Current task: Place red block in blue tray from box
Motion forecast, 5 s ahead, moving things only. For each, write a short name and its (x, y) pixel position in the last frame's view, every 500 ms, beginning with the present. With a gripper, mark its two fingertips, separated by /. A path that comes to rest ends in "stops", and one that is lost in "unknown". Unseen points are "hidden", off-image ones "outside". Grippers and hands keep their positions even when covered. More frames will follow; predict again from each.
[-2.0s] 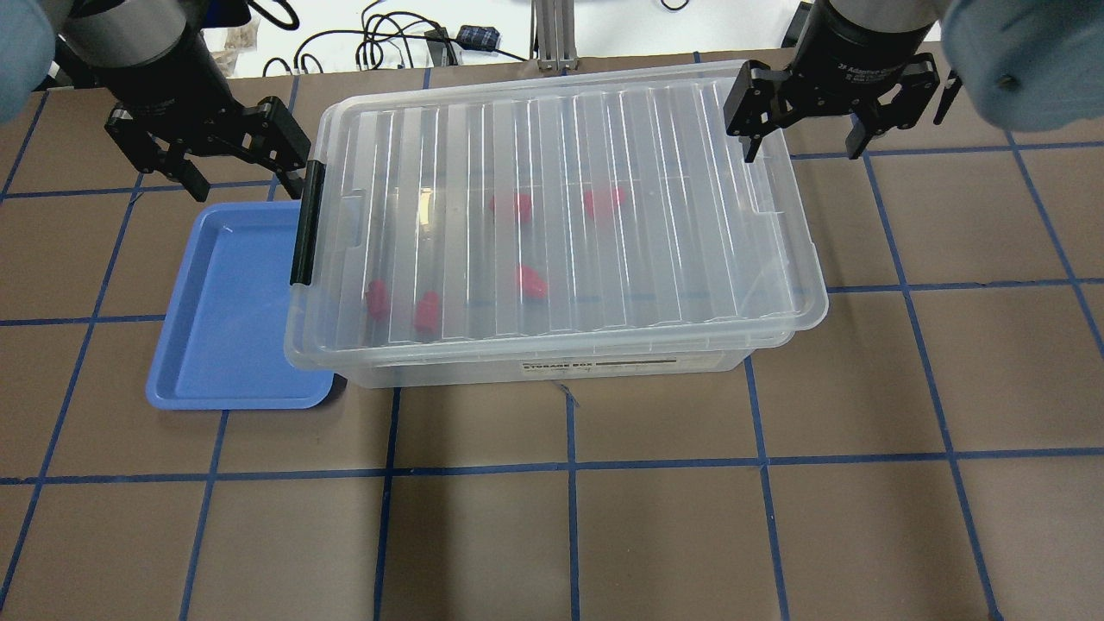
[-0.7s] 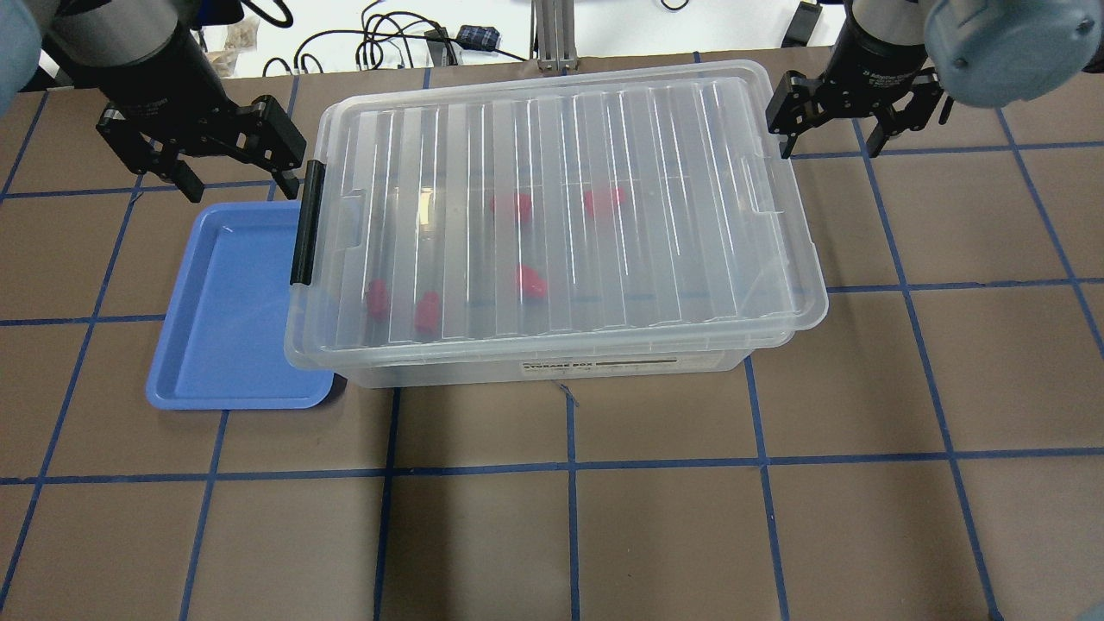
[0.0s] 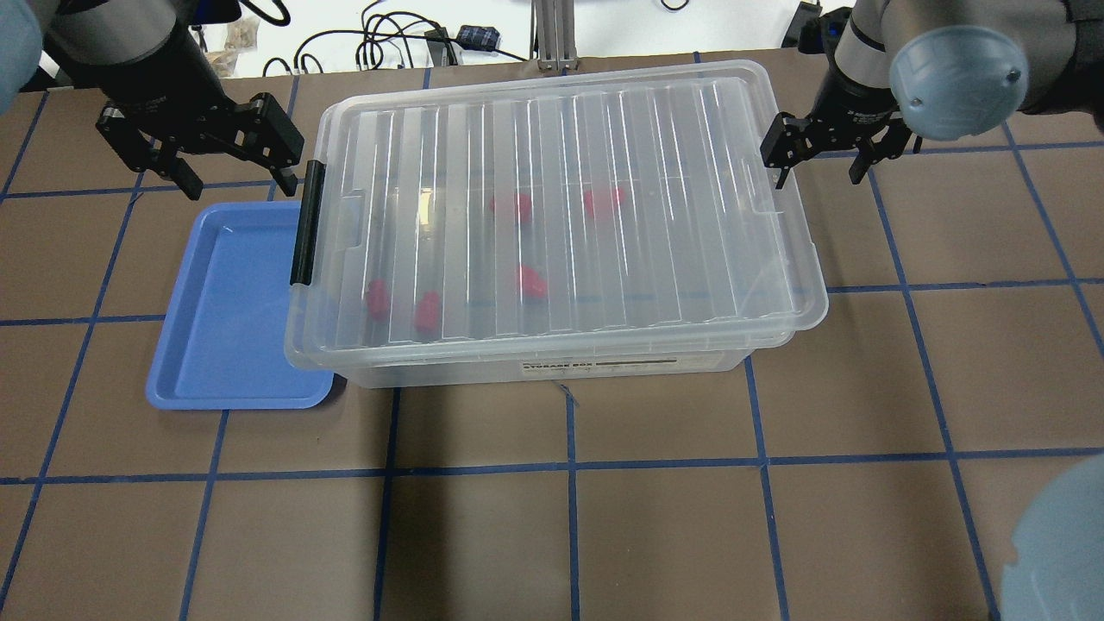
clear plastic box lid: (550, 209) (580, 208) (667, 202) (705, 202) (743, 202) (761, 202) stops
red block: (426, 312) (426, 312) (426, 312) (426, 312) (426, 312) (426, 312) (426, 312) (426, 312) (426, 312) (425, 314) (406, 273)
robot's left gripper: (205, 195)/(291, 191) (206, 191)/(291, 187) (220, 192)/(302, 190) (276, 217)/(349, 219) (335, 236)/(402, 243) (366, 254)/(427, 264) (384, 275)/(440, 287) (395, 305)/(448, 316) (400, 318)/(449, 329) (418, 324)/(436, 328) (407, 285)/(423, 288)
robot's right gripper: (780, 185)/(851, 181) (809, 185)/(877, 179) (886, 182)/(955, 176) (956, 187)/(1027, 183) (984, 190)/(1056, 186) (992, 163)/(1067, 158) (982, 121)/(1067, 117) (865, 106)/(958, 105) (774, 122)/(868, 125) (756, 133)/(849, 137) (755, 134)/(848, 137)

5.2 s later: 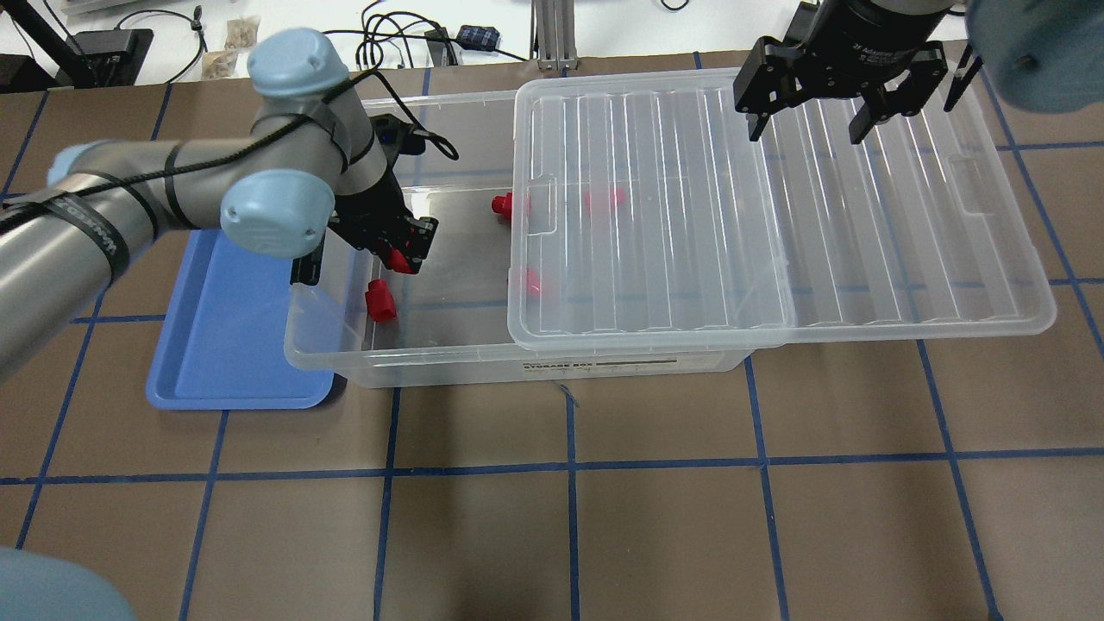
clear plastic box lid: (761, 202) (761, 202) (761, 202) (761, 202) (761, 202) (749, 202) (727, 202) (704, 202) (653, 204) (568, 208) (546, 209)
red block: (398, 255) (334, 203) (206, 198) (190, 237) (215, 276) (228, 292) (235, 298) (241, 303) stops
robot's left gripper: (392, 256)/(410, 258) (298, 194)/(319, 193) (195, 215)/(215, 212) (196, 267)/(214, 264) (220, 295)/(236, 294) (225, 307)/(241, 306) (220, 307)/(247, 307) (177, 272)/(234, 272) (116, 214)/(183, 216) (112, 201)/(191, 201) (182, 199)/(266, 202)
robot's right gripper: (755, 133)/(848, 137) (755, 134)/(847, 137) (767, 131)/(859, 134) (924, 126)/(1014, 126) (1041, 160)/outside (1036, 184)/outside (997, 184)/(1063, 178) (938, 174)/(1003, 168) (865, 167)/(932, 164) (806, 165)/(875, 163) (790, 153)/(861, 150)

